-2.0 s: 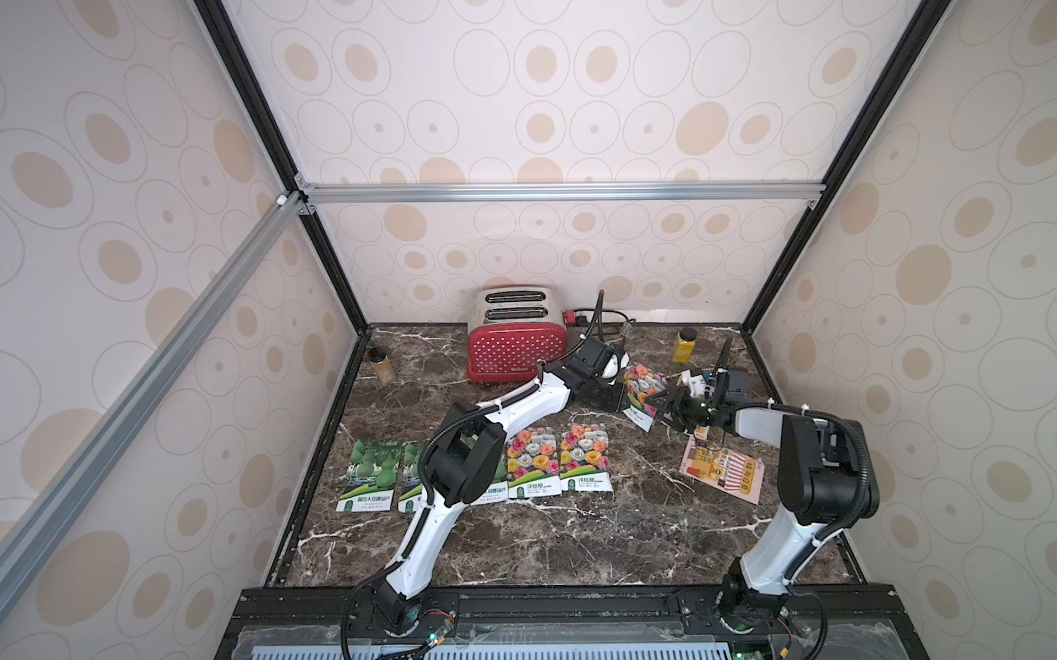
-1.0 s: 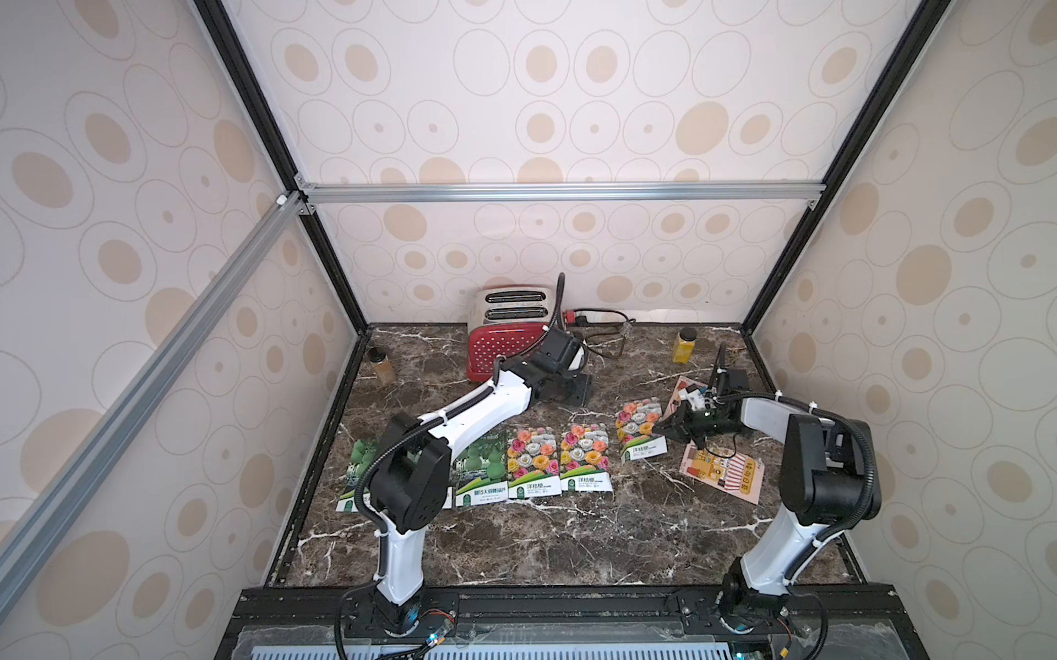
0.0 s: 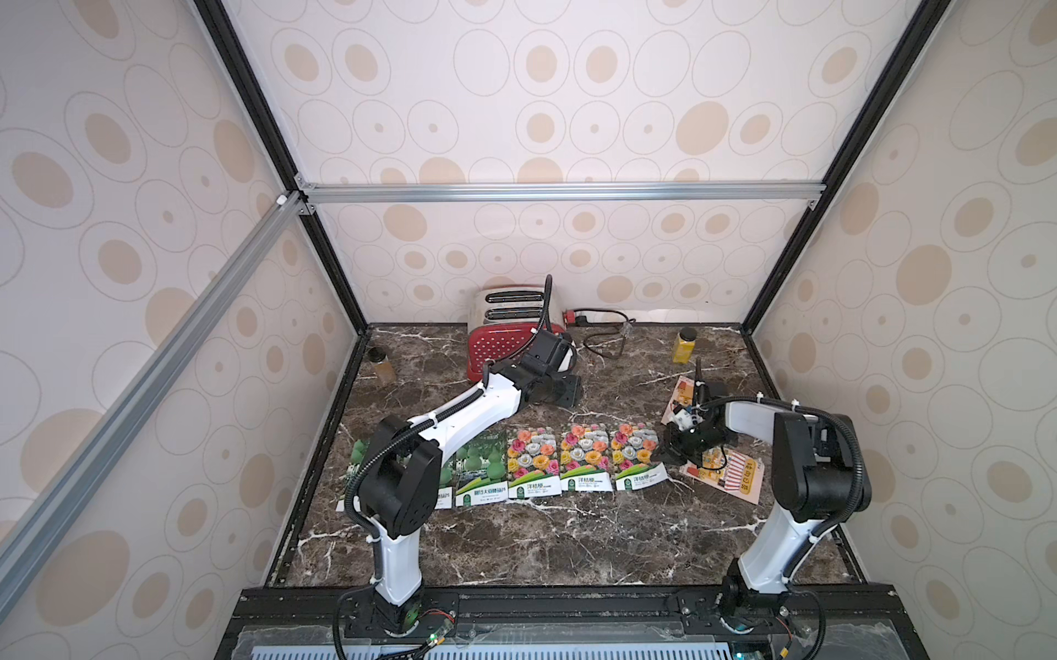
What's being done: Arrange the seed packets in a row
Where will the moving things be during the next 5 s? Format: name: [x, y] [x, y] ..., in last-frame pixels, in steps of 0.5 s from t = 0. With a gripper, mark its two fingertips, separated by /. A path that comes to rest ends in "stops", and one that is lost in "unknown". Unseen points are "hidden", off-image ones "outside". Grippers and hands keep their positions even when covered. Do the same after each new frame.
robot's left gripper: [561, 390]/[582, 394] [562, 390]/[583, 394] [564, 391]/[585, 395] [564, 394]/[585, 398] [565, 397]/[585, 401] [593, 384]/[615, 388] [632, 411]/[652, 418] [639, 397]/[661, 406] [643, 400]/[663, 408] [658, 393]/[677, 402] [681, 417]/[700, 430]
robot's right gripper: [652, 459]/[652, 459] [647, 456]/[648, 456] [646, 455]/[649, 457] [644, 453]/[651, 457] [644, 449]/[660, 457] [679, 431]/[701, 443] [705, 419]/[724, 436] [705, 416]/[723, 434] [714, 423]/[733, 441] [712, 463]/[731, 485] [713, 477]/[732, 500]

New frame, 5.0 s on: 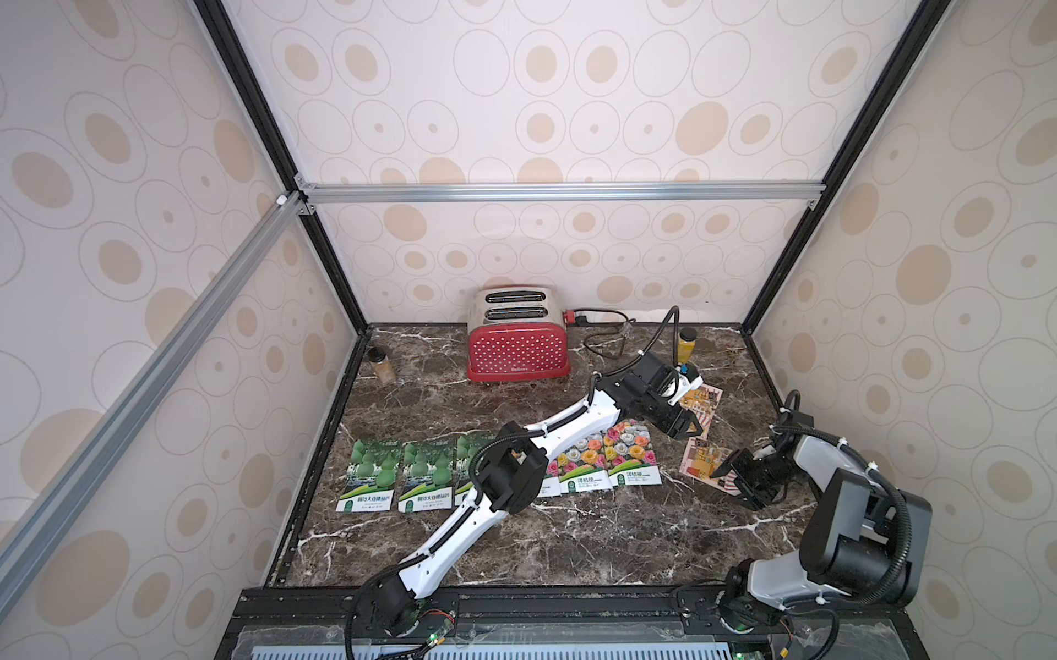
orange striped seed packet: [720, 469] [720, 465] [715, 444] [700, 431] [693, 428] [687, 426] [688, 427] [687, 424] [689, 420] stops
robot's right gripper: [713, 477]/[732, 500] [718, 468]/[735, 492] [722, 438]/[737, 460] [711, 422]/[725, 442] [701, 419]/[713, 436] [693, 420]/[705, 437] [699, 437]/[713, 456] [692, 421]/[701, 436] [693, 424]/[696, 430] [702, 415]/[702, 416] [710, 396]/[710, 397]

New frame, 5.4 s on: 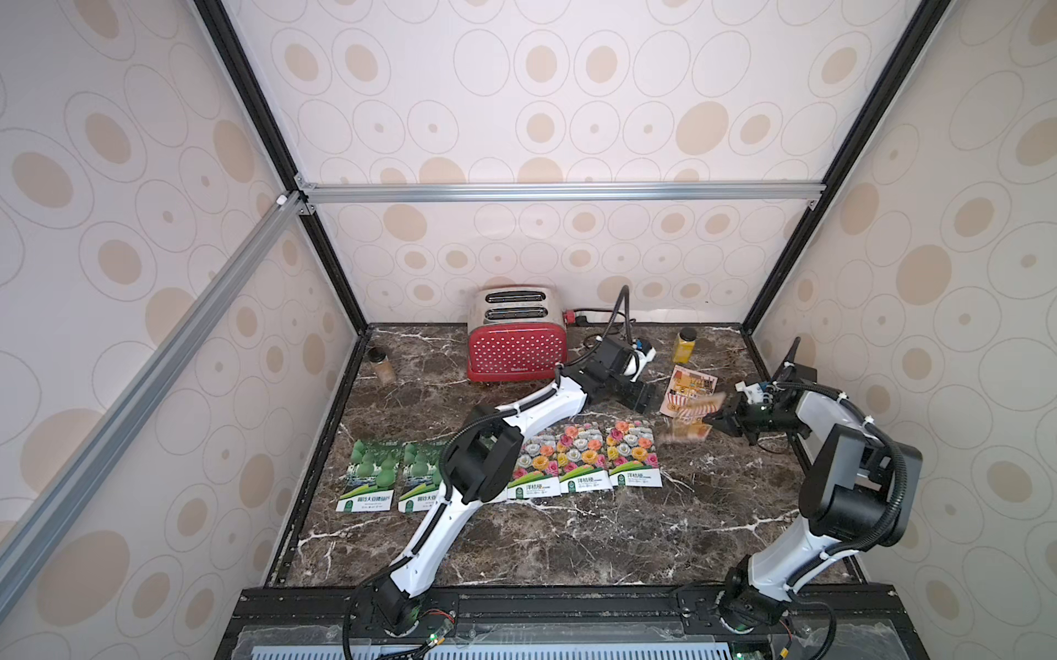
orange striped seed packet: [690, 417] [693, 445] [693, 453] [689, 453] stops
robot's left gripper: [634, 384]/[661, 398] [608, 352]/[636, 366] [608, 353]/[636, 367] [608, 354]/[636, 368] [607, 356]/[635, 370] [607, 361]/[635, 374] [608, 363]/[635, 376] [608, 364]/[636, 377] [610, 366]/[637, 378] [620, 369]/[646, 380] [631, 385]/[659, 393]
robot's right gripper: [704, 420]/[704, 421] [706, 446]/[706, 447] [721, 464]/[721, 464] [706, 457]/[707, 457] [699, 452]/[699, 452] [697, 456]/[697, 456] [697, 459]/[697, 459] [695, 459]/[702, 461] [699, 459]/[714, 463] [702, 420]/[720, 430] [701, 403]/[716, 416]

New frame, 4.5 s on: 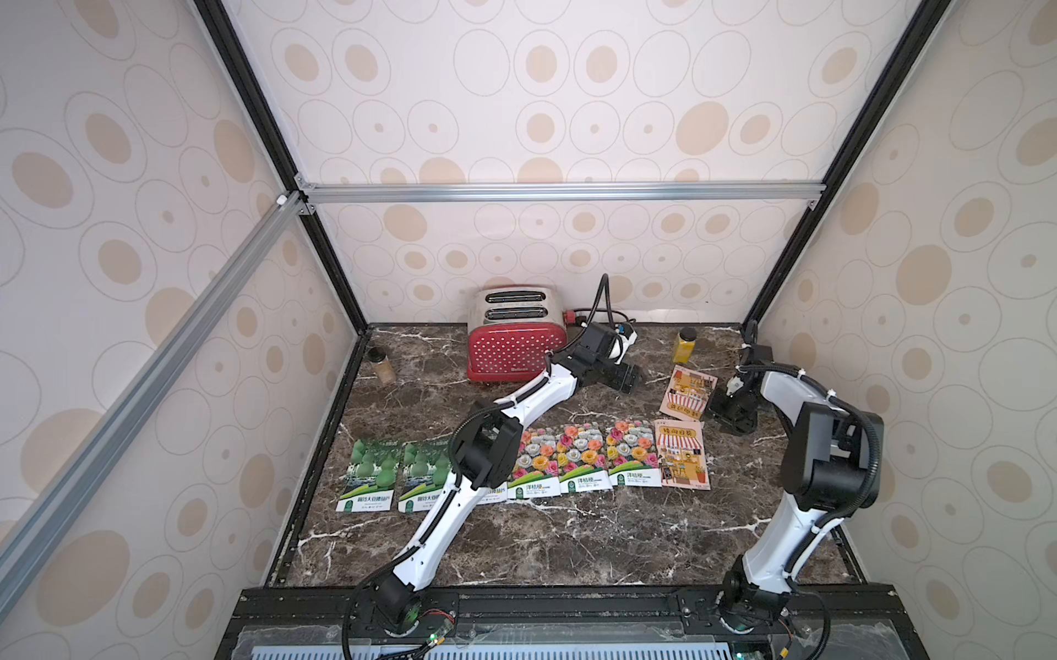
orange striped seed packet: [689, 394] [689, 394] [678, 391] [669, 388] [666, 386] [666, 383] [693, 395] [727, 428] [746, 454] [748, 459] [738, 457]
robot's left gripper: [620, 369]/[646, 380] [631, 385]/[659, 393] [649, 397]/[677, 407] [650, 398]/[679, 407] [650, 398]/[679, 407] [638, 395]/[665, 404] [622, 375]/[650, 383] [611, 359]/[640, 370] [591, 357]/[619, 366] stops
robot's right gripper: [702, 420]/[720, 430] [701, 403]/[716, 416] [685, 389]/[697, 402] [677, 381]/[685, 391] [678, 388]/[678, 388] [679, 389]/[680, 389] [708, 391]/[709, 391] [758, 441]/[758, 441] [762, 458]/[762, 458] [764, 463]/[764, 463] [754, 463]/[754, 463]

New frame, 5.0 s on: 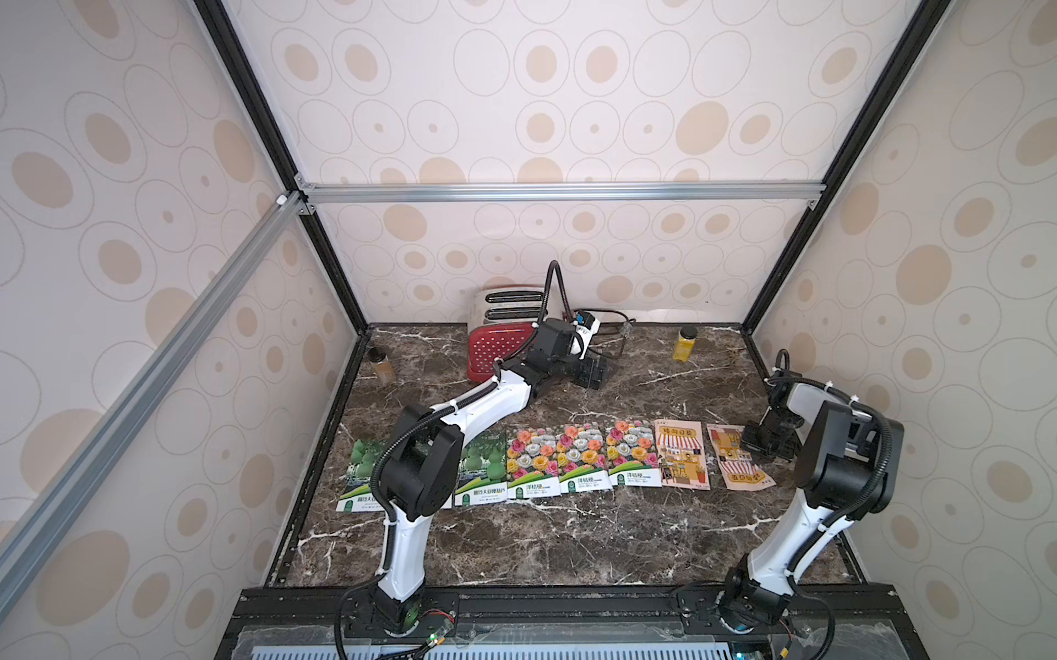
robot's left gripper: [587, 358]/[615, 368] [586, 360]/[614, 370] [585, 360]/[614, 370] [585, 360]/[614, 370] [586, 360]/[615, 371] [584, 360]/[613, 370] [509, 360]/[548, 366] [383, 404]/[429, 399] [384, 424]/[426, 418] stops
robot's right gripper: [754, 463]/[754, 463] [749, 462]/[750, 462] [742, 462]/[747, 464] [741, 463]/[750, 468] [748, 458]/[758, 462] [754, 455]/[765, 459] [703, 398]/[744, 406] [671, 415]/[712, 414] stops

